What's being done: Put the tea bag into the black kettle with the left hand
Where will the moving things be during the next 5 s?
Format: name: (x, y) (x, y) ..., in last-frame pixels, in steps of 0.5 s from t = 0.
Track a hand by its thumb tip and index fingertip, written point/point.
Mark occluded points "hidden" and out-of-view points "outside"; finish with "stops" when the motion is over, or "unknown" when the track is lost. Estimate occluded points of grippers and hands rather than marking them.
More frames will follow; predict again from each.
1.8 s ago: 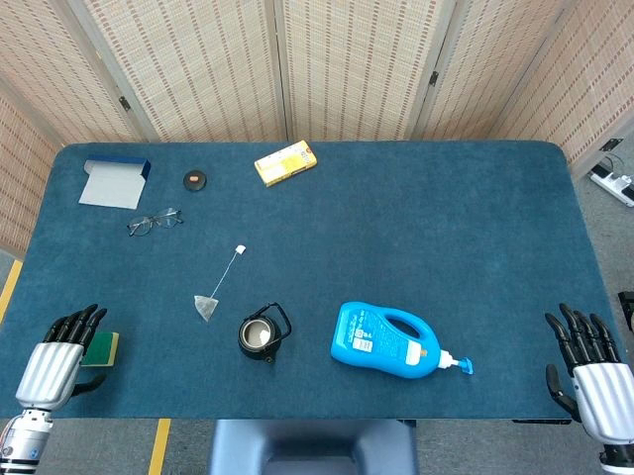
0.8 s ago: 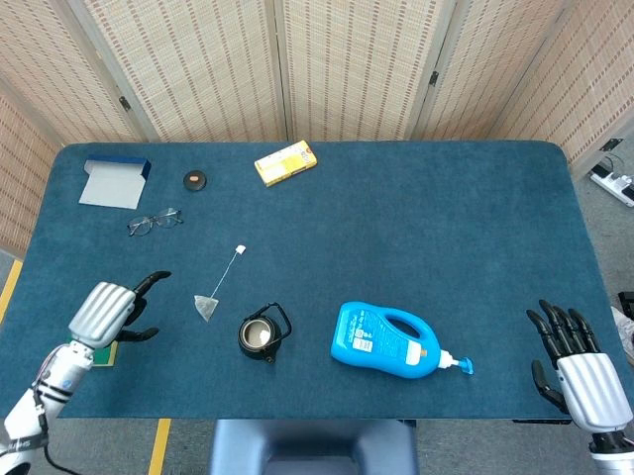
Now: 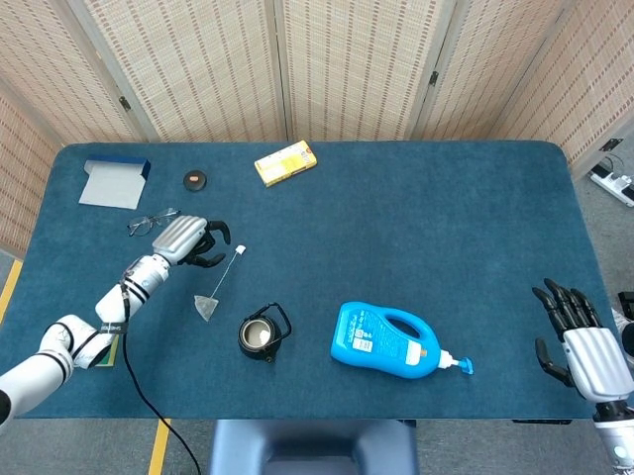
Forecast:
left robot hand: (225, 255)/(229, 243) (238, 256)/(243, 244) (238, 257)/(242, 245) (241, 257)/(245, 246) (244, 258)/(250, 247) (246, 261)/(253, 248) (243, 262)/(249, 249) (236, 259)/(241, 248) (230, 257)/(232, 249) stops
right robot hand: (539, 338)/(533, 288) (543, 335)/(538, 286) (546, 332)/(542, 282) (546, 331)/(543, 281) (548, 330)/(545, 280) (549, 329)/(546, 279) (549, 329)/(546, 279) (548, 331)/(545, 280) stops

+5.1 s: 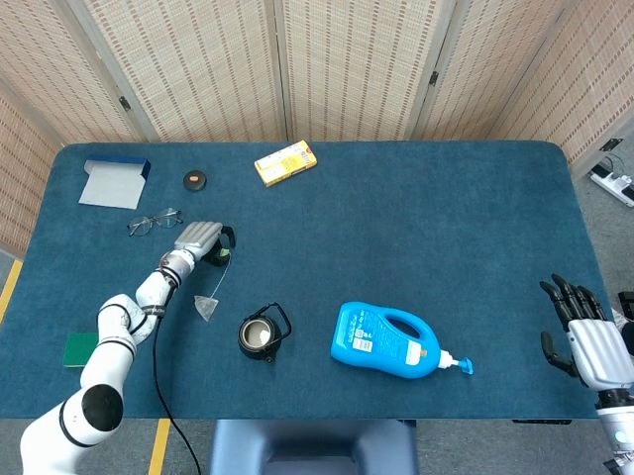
white tea bag with string and tag: (206, 306) (206, 306) (206, 306) (206, 306) (206, 306) (206, 302) (209, 279) (223, 247) (224, 259) (219, 255) (231, 284)
left robot hand: (229, 257)/(233, 248) (227, 259)/(229, 251) (224, 261)/(225, 254) (221, 259)/(222, 253) (217, 255)/(219, 250) (213, 246)/(215, 242) (209, 228)/(211, 223) (206, 219)/(208, 214) (208, 219)/(209, 215) (199, 230)/(200, 225) (201, 261)/(203, 256)
right robot hand: (544, 332)/(541, 282) (545, 332)/(541, 282) (544, 332)/(541, 282) (544, 332)/(540, 282) (542, 332)/(539, 282) (540, 333)/(534, 283) (536, 335)/(528, 286) (530, 341)/(521, 291) (526, 348)/(515, 298) (521, 353)/(509, 303) (515, 361)/(499, 313)

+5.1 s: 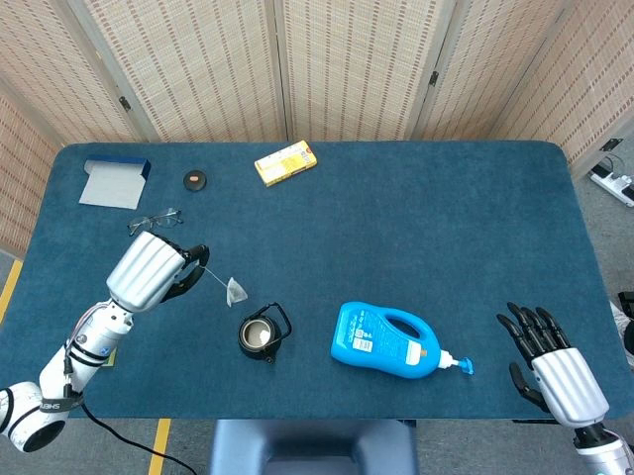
white tea bag with string and tag: (235, 292) (238, 327) (241, 334) (249, 336) (251, 339) (254, 336) stops
left robot hand: (202, 268)/(204, 263) (217, 291)/(220, 286) (228, 308)/(232, 303) (234, 318)/(239, 313) (240, 310)/(245, 305) (250, 302)/(254, 297) (223, 305)/(226, 300) (208, 337)/(209, 333) (217, 361)/(219, 356) (203, 362)/(220, 322) (152, 361)/(156, 309)
right robot hand: (513, 363)/(497, 315) (518, 370)/(503, 321) (525, 374)/(512, 326) (530, 380)/(518, 331) (535, 381)/(525, 331) (546, 378)/(540, 327) (538, 380)/(529, 330) (525, 394)/(512, 347) (525, 406)/(511, 359) (518, 407)/(502, 361) (519, 404)/(502, 357)

